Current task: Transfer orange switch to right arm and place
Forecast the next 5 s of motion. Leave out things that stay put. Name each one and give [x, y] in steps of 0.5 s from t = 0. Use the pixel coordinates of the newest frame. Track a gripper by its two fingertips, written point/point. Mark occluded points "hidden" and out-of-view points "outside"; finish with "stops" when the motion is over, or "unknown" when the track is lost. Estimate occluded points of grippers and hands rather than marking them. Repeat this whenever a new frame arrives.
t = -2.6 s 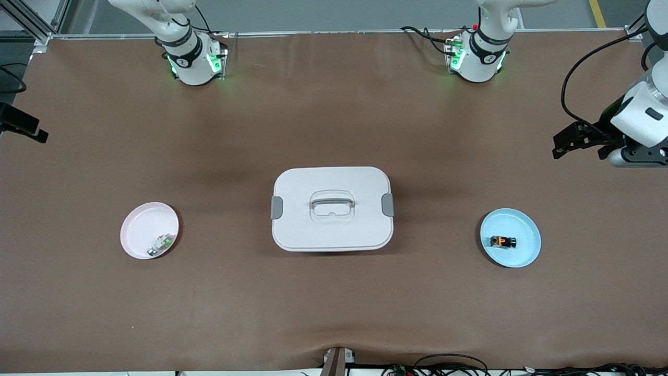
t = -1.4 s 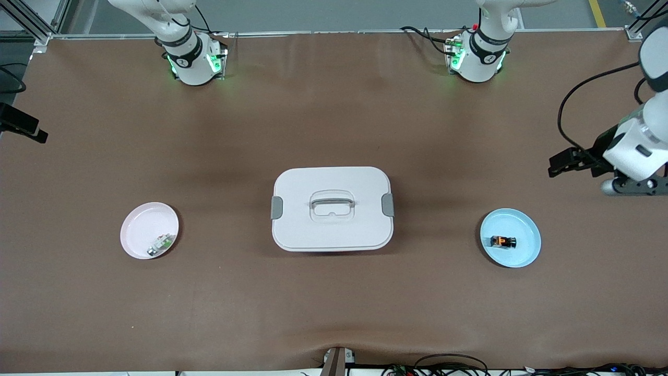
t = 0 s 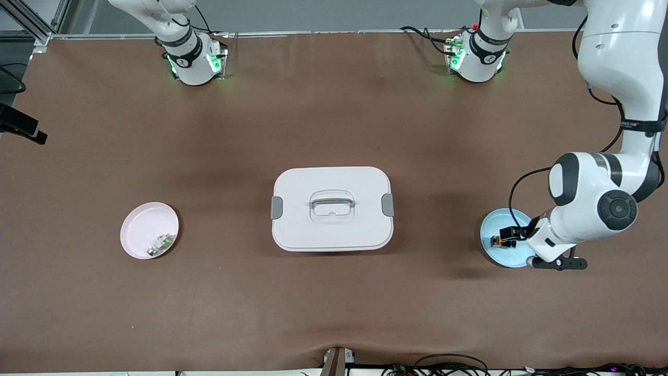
orange and black switch: [503, 242] [503, 242] [503, 242] [503, 242] [503, 242] [503, 242] [503, 241] [503, 241] [500, 236] [493, 226] [486, 215]
robot's left gripper: [504, 238]/[535, 239] [495, 237]/[525, 239] [494, 243]/[524, 245] [492, 242]/[521, 245] [490, 241]/[518, 243] [488, 241]/[517, 243] [491, 241]/[513, 242] [491, 242]/[512, 242] [500, 241]/[522, 239] [505, 232]/[526, 226] [483, 218]/[499, 204]

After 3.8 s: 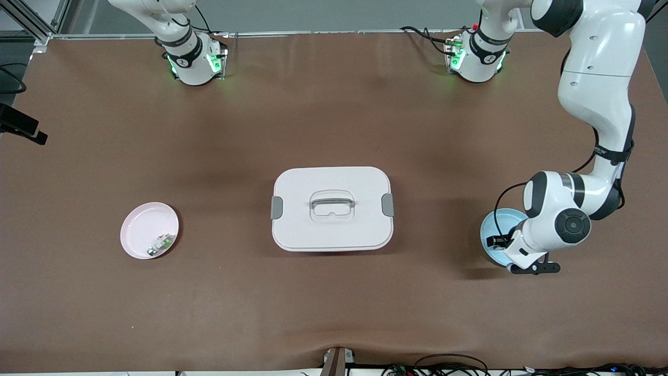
orange and black switch: [503, 240] [496, 230] [489, 219] [446, 201] [382, 174] [315, 168] [290, 163] [267, 158] [261, 157] stops
robot's left gripper: [494, 244]/[516, 243] [506, 236]/[528, 231] [499, 222]/[517, 212] [442, 206]/[457, 189] [377, 181]/[391, 161] [312, 178]/[321, 156] [276, 172]/[279, 149] [262, 163]/[264, 140] stops
robot's right gripper: outside/[44, 141] outside/[44, 141] outside/[40, 140] outside/[28, 140] outside/[21, 139] [1, 136]/[32, 138] [54, 147]/[80, 144] [134, 167]/[155, 158] [185, 177]/[206, 168] [203, 176]/[219, 167] [227, 165]/[244, 153]

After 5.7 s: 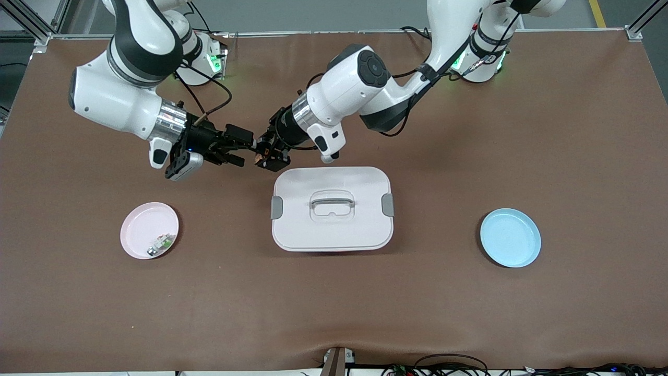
orange and black switch: [261, 158] [261, 158] [261, 158] [261, 158] [261, 158] [260, 158] [258, 159] [231, 162] [179, 179] [147, 196] [141, 206]
robot's left gripper: [260, 165]/[262, 142] [260, 166]/[262, 142] [260, 166]/[262, 142] [260, 166]/[262, 142] [261, 166]/[262, 143] [260, 166]/[262, 142] [262, 170]/[264, 139] [268, 177]/[269, 145] [308, 187]/[317, 156] [381, 194]/[400, 167] [472, 195]/[497, 177]
robot's right gripper: [245, 163]/[265, 151] [248, 162]/[268, 150] [252, 161]/[272, 149] [259, 160]/[273, 152] [264, 158]/[273, 153] [263, 158]/[273, 152] [261, 158]/[270, 152] [226, 162]/[238, 153] [173, 182]/[182, 170] [133, 200]/[141, 187] [128, 217]/[134, 204]

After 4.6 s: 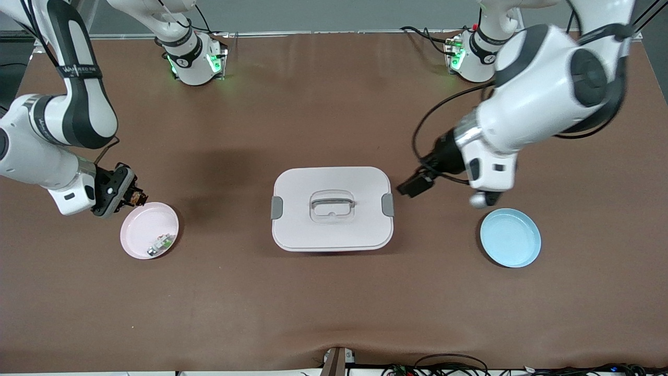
orange and black switch: [140, 200] [141, 208] [141, 216] [142, 222] stops
robot's left gripper: [401, 190]/[421, 165] [488, 198]/[517, 183] [550, 182]/[588, 171] [600, 177]/[643, 173] [616, 175]/[660, 172] [610, 174]/[656, 170] [608, 170]/[653, 165] [604, 152]/[646, 147] [610, 153]/[655, 149] [617, 159]/[664, 156] [597, 160]/[645, 159]
robot's right gripper: [131, 204]/[138, 191] [128, 220]/[134, 207] [134, 229]/[139, 217] [139, 229]/[144, 218] [143, 230]/[147, 219] [144, 230]/[148, 219] [134, 236]/[143, 214] [130, 237]/[139, 211] [113, 226]/[130, 200] [80, 213]/[103, 188] [55, 204]/[83, 182]

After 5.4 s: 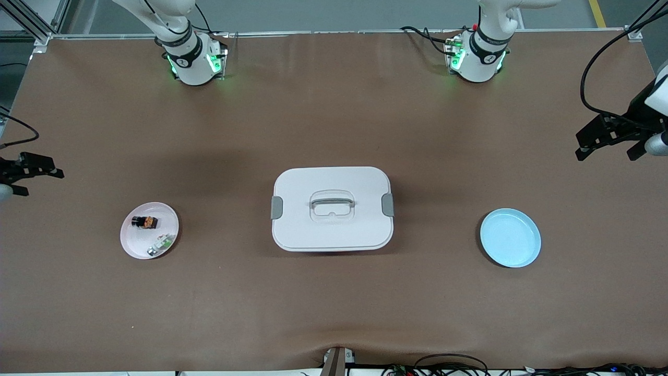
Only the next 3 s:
robot's right gripper: [28, 191]/[61, 175] [20, 166]/[56, 157] [0, 144]/[38, 141] [15, 139]/[51, 134] [10, 142]/[54, 136] [10, 138]/[54, 137] [12, 137]/[53, 136]

